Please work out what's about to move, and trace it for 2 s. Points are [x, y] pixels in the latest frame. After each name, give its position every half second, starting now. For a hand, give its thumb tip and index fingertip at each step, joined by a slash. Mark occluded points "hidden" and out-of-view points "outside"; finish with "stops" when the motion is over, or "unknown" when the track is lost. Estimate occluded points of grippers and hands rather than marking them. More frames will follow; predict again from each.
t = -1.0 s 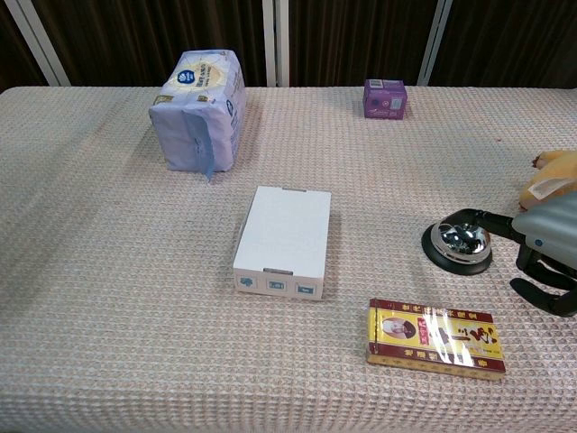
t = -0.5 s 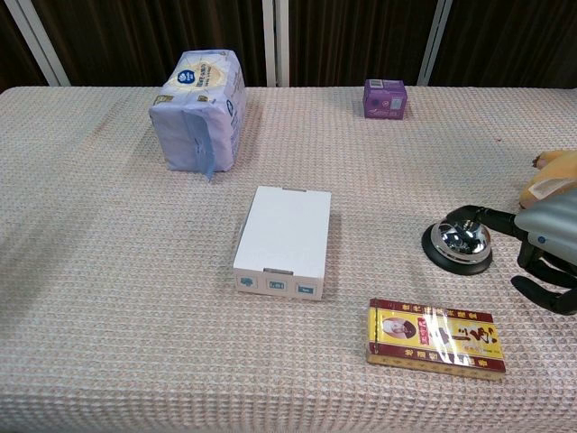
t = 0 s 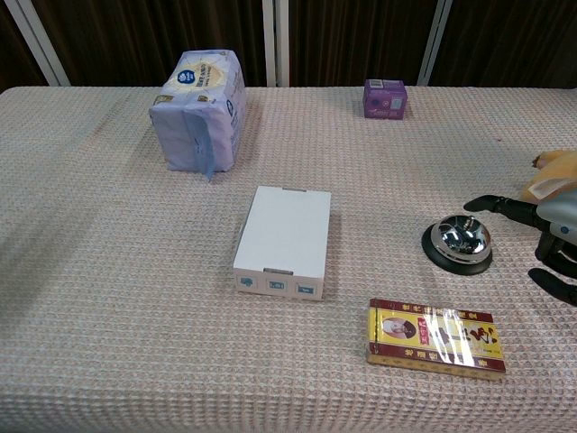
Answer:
right robot hand: [530, 272]/[465, 207] [534, 284]/[469, 214] [535, 272]/[473, 202] [531, 279]/[468, 210] [533, 278]/[470, 209]

